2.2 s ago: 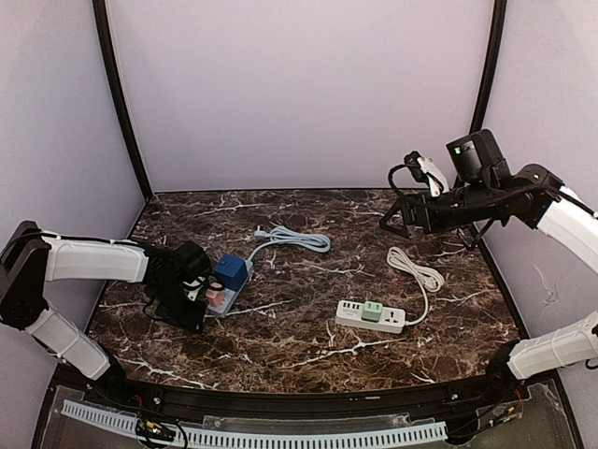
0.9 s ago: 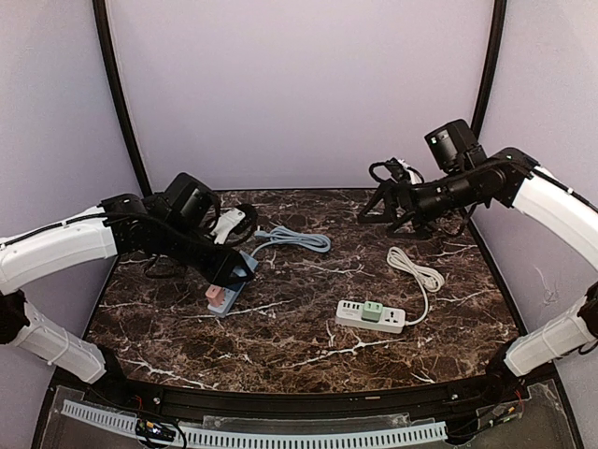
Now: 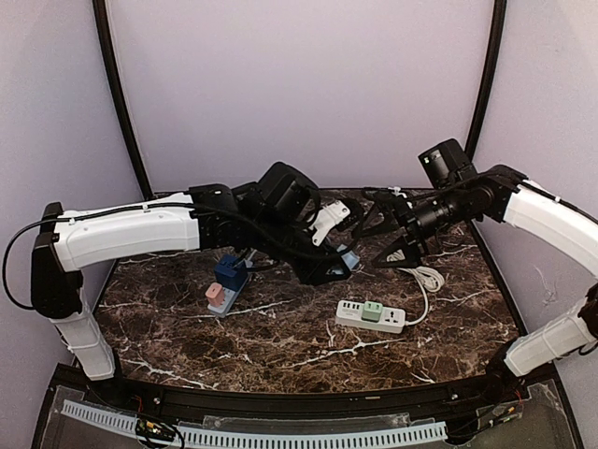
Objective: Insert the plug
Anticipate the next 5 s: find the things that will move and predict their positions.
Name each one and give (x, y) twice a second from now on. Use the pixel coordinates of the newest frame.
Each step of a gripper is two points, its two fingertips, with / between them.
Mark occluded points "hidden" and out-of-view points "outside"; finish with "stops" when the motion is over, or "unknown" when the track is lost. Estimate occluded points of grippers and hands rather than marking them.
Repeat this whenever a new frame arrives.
light blue plug adapter: (347, 258) (358, 256) (367, 257) (375, 263) (379, 268) (380, 272) (380, 271) (383, 251) (397, 235) (405, 241) (405, 258)
robot's left gripper: (338, 262)/(347, 275) (351, 258)/(361, 271) (358, 259)/(368, 272) (365, 265)/(375, 278) (370, 267)/(380, 280) (370, 272)/(380, 284) (364, 266)/(387, 298) (342, 287)/(363, 319) (302, 288)/(323, 323) (275, 281)/(293, 321) (259, 278)/(277, 320)
robot's right gripper: (354, 235)/(373, 264) (363, 238)/(379, 266) (364, 244)/(378, 266) (366, 254)/(378, 270) (368, 260)/(378, 272) (371, 267)/(377, 275) (373, 267)/(380, 274) (378, 246)/(385, 253) (388, 230)/(395, 233) (404, 233)/(409, 231) (404, 256)/(408, 250)

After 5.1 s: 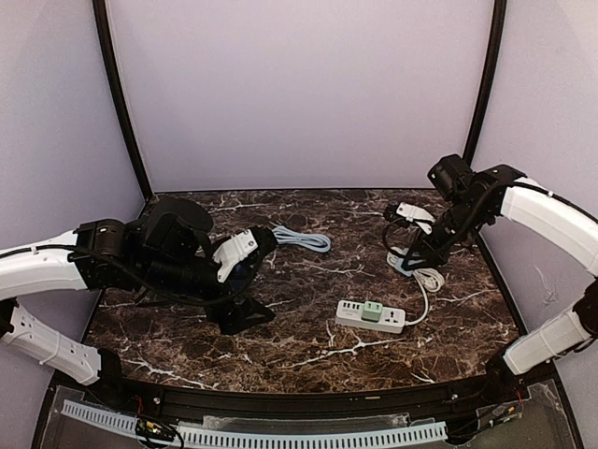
light blue plug adapter: (405, 263) (403, 278) (402, 294) (400, 303) (398, 307) (398, 310) (396, 312) (393, 314) stops
robot's left gripper: (255, 276)/(273, 317) (253, 277)/(276, 313) (255, 278)/(278, 313) (254, 276)/(278, 312) (254, 277)/(279, 312) (254, 277)/(279, 312) (254, 277)/(279, 312) (254, 277)/(279, 312) (254, 278)/(280, 311) (254, 279)/(280, 312) (255, 270)/(283, 302)
robot's right gripper: (404, 267)/(407, 260) (411, 303)/(412, 295) (402, 309)/(403, 301) (395, 312)/(396, 303) (395, 317)/(396, 308) (394, 317)/(395, 309) (393, 319)/(394, 310) (392, 321)/(394, 312) (390, 322)/(391, 314) (387, 320)/(388, 311) (388, 330)/(395, 297)

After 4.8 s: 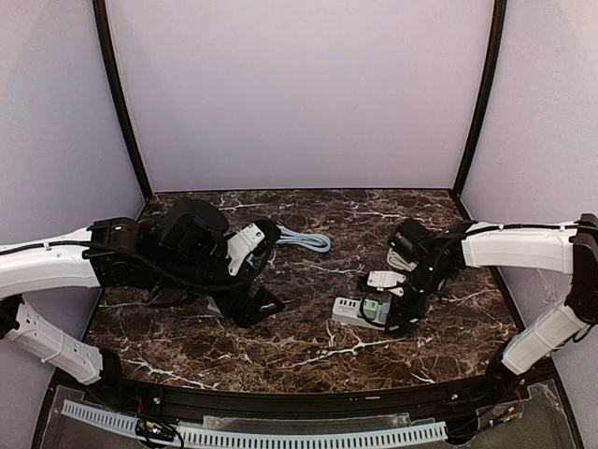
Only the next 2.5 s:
robot's left gripper: (255, 274)/(282, 307) (254, 258)/(285, 289) (246, 235)/(281, 265) (206, 206)/(245, 225) (126, 195)/(166, 203) (117, 208)/(157, 218)
robot's right gripper: (387, 333)/(394, 301) (390, 315)/(399, 280) (382, 252)/(402, 223) (412, 193)/(446, 188) (436, 188)/(468, 198) (438, 198)/(470, 212)

